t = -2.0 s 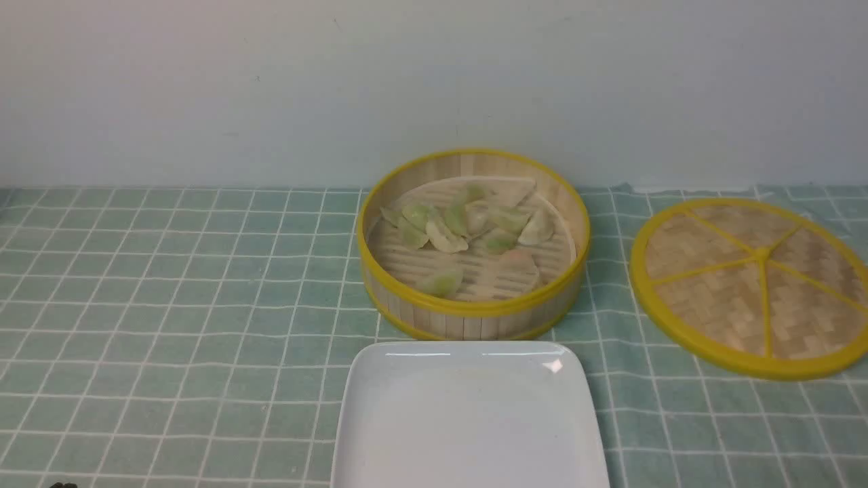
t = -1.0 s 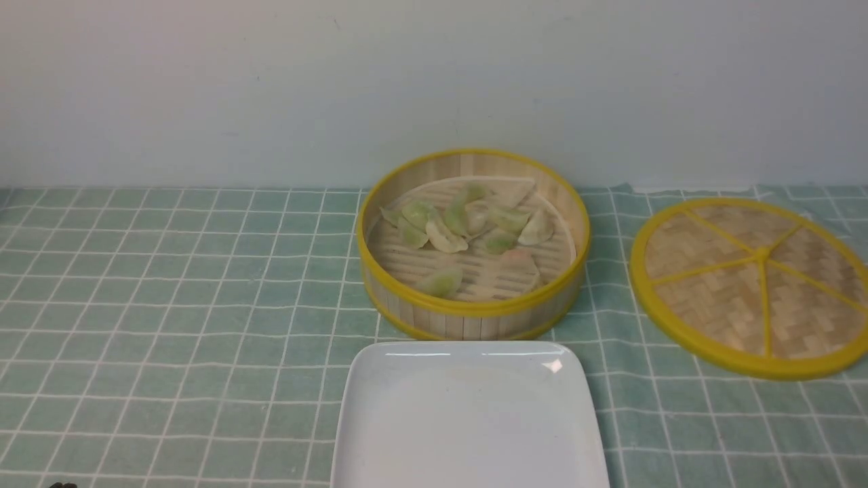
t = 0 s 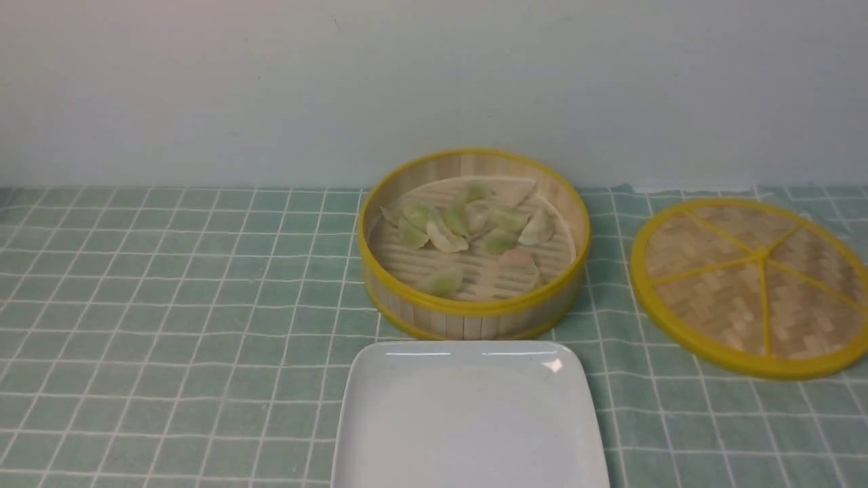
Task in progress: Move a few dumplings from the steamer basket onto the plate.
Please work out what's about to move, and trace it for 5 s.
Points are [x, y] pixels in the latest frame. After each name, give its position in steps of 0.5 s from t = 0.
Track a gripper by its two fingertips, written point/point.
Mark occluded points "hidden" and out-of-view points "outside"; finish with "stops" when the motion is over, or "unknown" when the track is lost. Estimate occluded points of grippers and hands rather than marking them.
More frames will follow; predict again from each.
green dumpling: [439, 283] [439, 283] [439, 283] hidden hidden hidden [414, 479] [407, 477] [397, 474] stops
robot's left gripper: outside [244, 290]/[244, 290] [417, 224]/[424, 230] [432, 248]/[461, 273] [429, 233]/[446, 243] [409, 340]/[428, 353] [413, 401]/[449, 431] [326, 350]/[326, 350] [182, 443]/[182, 443] [166, 458]/[166, 458] [165, 458]/[165, 458]
robot's right gripper: outside [864, 294]/[865, 294] outside outside outside outside [837, 274]/[838, 273] [581, 225]/[594, 219] [501, 263]/[537, 241] [516, 256]/[530, 249] [515, 267]/[532, 258]

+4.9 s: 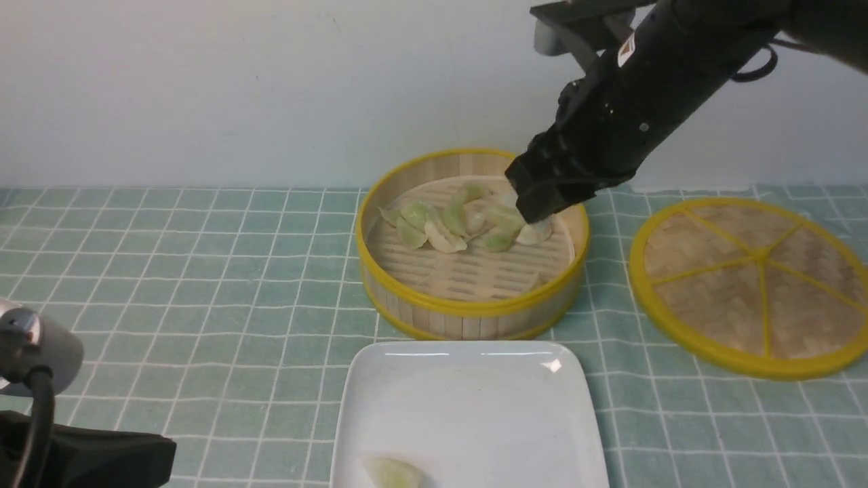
robot's left gripper: [165, 458]/[165, 458] outside [148, 484]/[148, 484] [135, 440]/[135, 440] [93, 380]/[93, 380] outside outside outside stops
robot's right gripper: [530, 214]/[546, 207] [511, 429]/[527, 417] [556, 338]/[569, 328] outside outside outside outside outside outside outside outside

